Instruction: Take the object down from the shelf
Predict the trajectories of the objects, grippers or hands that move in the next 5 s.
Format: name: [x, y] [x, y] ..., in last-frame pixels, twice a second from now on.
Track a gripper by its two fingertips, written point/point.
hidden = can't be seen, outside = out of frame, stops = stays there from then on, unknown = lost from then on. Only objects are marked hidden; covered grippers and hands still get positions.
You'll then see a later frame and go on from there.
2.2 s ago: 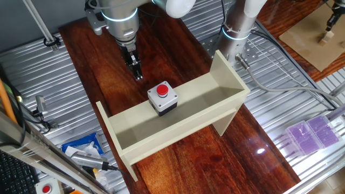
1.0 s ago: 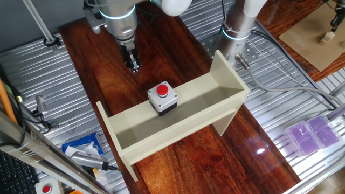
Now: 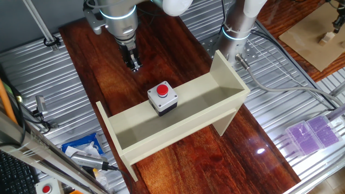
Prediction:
gripper: [134, 71]/[134, 71] [133, 71]/[133, 71] [134, 71]/[134, 71] [134, 67]/[134, 67] [137, 59]/[137, 59] [137, 59]/[137, 59] [137, 53]/[137, 53] [141, 45]/[141, 45] [141, 45]/[141, 45] [143, 45]/[143, 45] [147, 52]/[147, 52]

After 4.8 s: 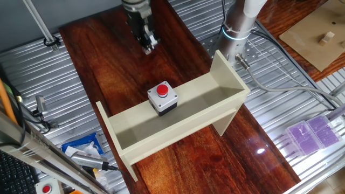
gripper: [147, 51]/[147, 51] [148, 52]/[148, 52] [149, 57]/[149, 57] [153, 73]/[151, 71] [157, 77]/[149, 68] [161, 88]/[149, 72] [164, 93]/[147, 71] [164, 94]/[148, 71] [166, 97]/[152, 74] [165, 101]/[152, 78] [165, 104]/[152, 81]

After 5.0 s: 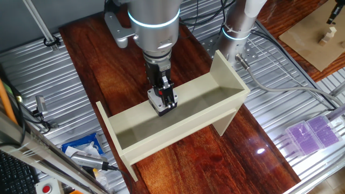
red push-button box: [163, 99] [163, 99] [163, 99] [162, 97] [160, 92] [151, 80] [148, 77] [144, 69] [140, 64] [139, 61] [134, 58]
small wooden block: [332, 31] [332, 31] [332, 31] [332, 31] [332, 32] [329, 31] [320, 33] stops
gripper: [165, 104]/[152, 81] [166, 104]/[155, 86] [166, 105]/[155, 87] [165, 105]/[155, 87] [163, 98]/[152, 82] [155, 83]/[141, 69] [154, 81]/[139, 68] [150, 77]/[138, 63] [146, 65]/[132, 53] [145, 65]/[131, 53] [137, 62]/[125, 51]

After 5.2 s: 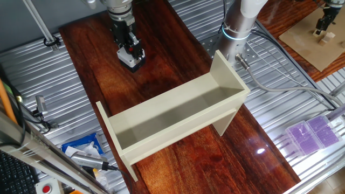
red push-button box: [131, 57] [130, 57] [127, 60] [125, 62] [125, 64] [125, 69] [125, 73] [125, 76] [123, 81] [123, 82] [123, 84]
small wooden block: [317, 33] [316, 31] [319, 27] [325, 24] [329, 28] [331, 34] stops
gripper: [136, 61]/[123, 50] [136, 61]/[123, 50] [131, 65]/[119, 54] [130, 66]/[119, 56] [129, 67]/[118, 57] [128, 75]/[119, 64] [128, 77]/[120, 66] [127, 81]/[120, 69] [125, 85]/[118, 74] [125, 86]/[119, 75] [125, 89]/[119, 77]

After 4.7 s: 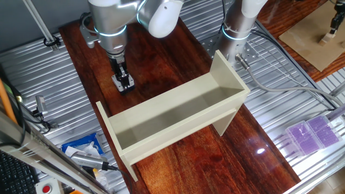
red push-button box: [123, 82] [122, 84] [121, 86] stops
gripper: [125, 88]/[118, 76] [124, 90]/[118, 78] [123, 92]/[117, 80] [122, 93]/[116, 81] [122, 93]/[116, 81] [122, 93]/[116, 81] [122, 93]/[116, 81] [122, 93]/[116, 81] [122, 93]/[116, 81] [123, 93]/[115, 80] [124, 86]/[113, 72]

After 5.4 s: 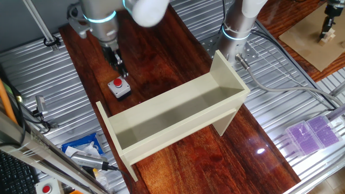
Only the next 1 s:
gripper: [124, 76]/[111, 63] [122, 70]/[114, 63] [119, 65]/[118, 64]

